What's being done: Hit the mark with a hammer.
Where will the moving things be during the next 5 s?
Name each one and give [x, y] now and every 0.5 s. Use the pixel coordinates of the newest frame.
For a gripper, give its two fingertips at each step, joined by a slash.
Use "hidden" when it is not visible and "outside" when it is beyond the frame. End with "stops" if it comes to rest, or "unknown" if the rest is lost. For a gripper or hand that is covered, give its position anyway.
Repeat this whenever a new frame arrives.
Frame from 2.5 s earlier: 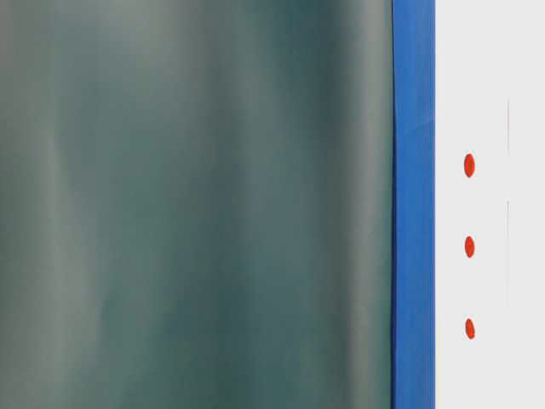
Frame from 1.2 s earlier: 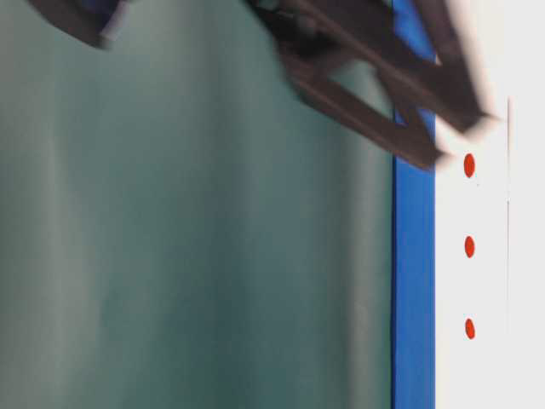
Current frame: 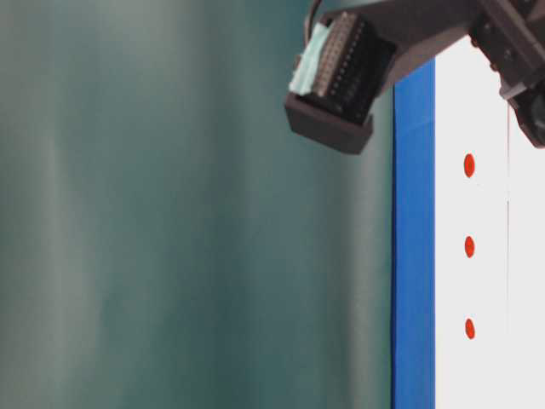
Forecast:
wooden mallet: hidden hidden [366, 285] [347, 282] [328, 271] [264, 270] [207, 279] [188, 282] [174, 285] [181, 285] [188, 285]
robot's left gripper: outside outside outside outside outside outside outside outside outside [163, 407]/outside [170, 395]/outside
robot's right gripper: outside outside [416, 222]/[416, 222] [344, 228]/[346, 227] [318, 233]/[316, 230] [269, 236]/[262, 235] [205, 254]/[191, 254] [202, 256]/[186, 256] [184, 265]/[168, 265] [190, 266]/[174, 266] [194, 265]/[179, 266]

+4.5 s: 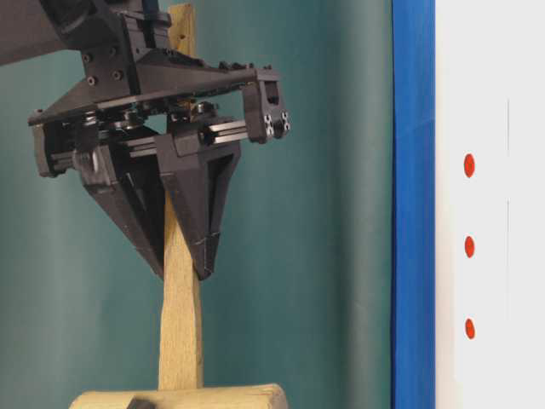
wooden mallet: [181, 285] [188, 285] [198, 285] [209, 285] [222, 285] [223, 285] [223, 285] [250, 275] [255, 244] [249, 239] [303, 234]
robot's left gripper: outside [170, 395]/outside [173, 397]/outside [176, 398]/outside [180, 406]/outside [182, 407]/outside [179, 406]/outside [165, 404]/outside outside outside outside
robot's right gripper: [189, 266]/[174, 266] [194, 266]/[179, 266] [213, 269]/[167, 270] [244, 241]/[178, 246] [263, 212]/[227, 223] [255, 213]/[251, 215] [255, 212]/[253, 213] [255, 212]/[253, 213] [261, 159]/[260, 161] [257, 170]/[256, 170] [268, 175]/[266, 174]

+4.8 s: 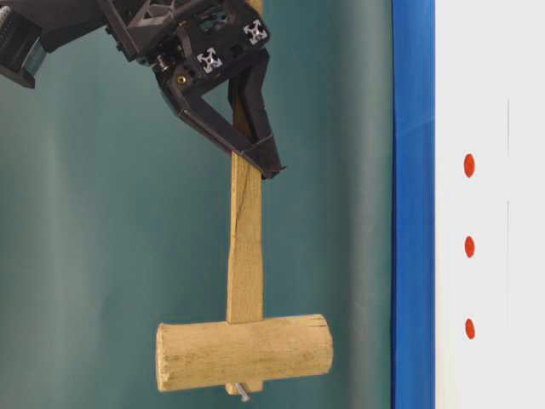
wooden mallet: [245, 239] [374, 229] [345, 219] [270, 174] [252, 138] [250, 107] [249, 76] [405, 50] [296, 69] [288, 134] [284, 202]
robot's right gripper: [258, 174]/[257, 173] [398, 170]/[395, 169] [368, 170]/[366, 169] [271, 97]/[270, 97] [415, 78]/[412, 78] [330, 64]/[329, 64] [275, 12]/[275, 13] outside [314, 4]/[314, 6] [299, 39]/[299, 41] [294, 140]/[294, 141]

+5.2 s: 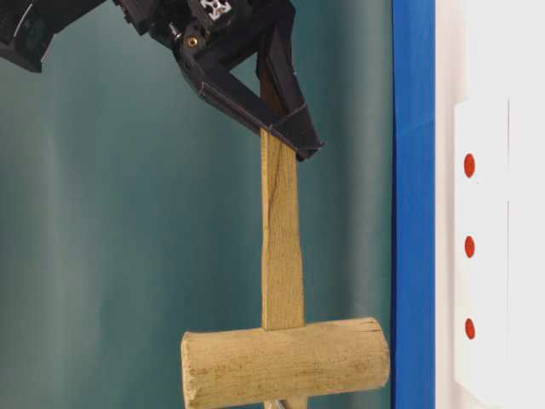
wooden mallet: [282, 232] [280, 233] [273, 236] [266, 240] [268, 240] [286, 240] [304, 239] [281, 241] [262, 243] [260, 243] [265, 233]
robot's left gripper: outside outside [229, 351]/[244, 380] [232, 337]/[247, 361] [241, 342]/[251, 356] [246, 344]/[255, 359] [251, 344]/[256, 358] [241, 339]/[210, 342] [238, 341]/[176, 334] [238, 342]/[174, 335] [233, 347]/[170, 341]
robot's right gripper: [293, 153]/[292, 153] [292, 153]/[291, 154] [286, 156]/[285, 157] [280, 160]/[279, 160] [280, 160]/[279, 161] [282, 158]/[278, 162] [272, 165]/[261, 169] [274, 164]/[262, 169] [282, 165]/[267, 170] [296, 171]/[286, 174] [292, 173]/[287, 175]

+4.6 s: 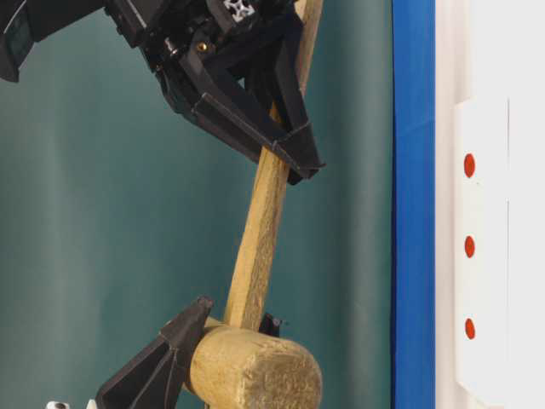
wooden mallet: [260, 243] [267, 230] [274, 217] [281, 205] [284, 188] [335, 200] [440, 225] [529, 250] hidden hidden hidden
robot's left gripper: [238, 342]/[174, 335] [232, 349]/[168, 343] [266, 355]/[154, 340] outside/[206, 400] outside outside outside outside outside stops
robot's right gripper: [295, 171]/[291, 173] [291, 174]/[287, 175] [295, 173]/[291, 174] [285, 128]/[283, 130] [276, 105]/[274, 108] [331, 101]/[329, 105] [431, 107]/[424, 111] [536, 155]/[522, 156] outside outside outside

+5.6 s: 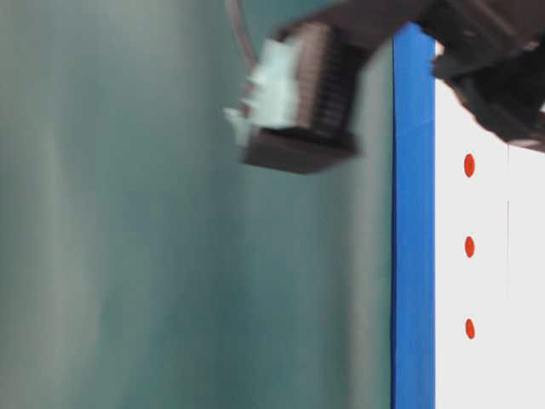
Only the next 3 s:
robot's right gripper: outside [509, 129]/[449, 149] [372, 149]/[352, 141] [319, 132]/[313, 127] outside/[217, 16] outside outside

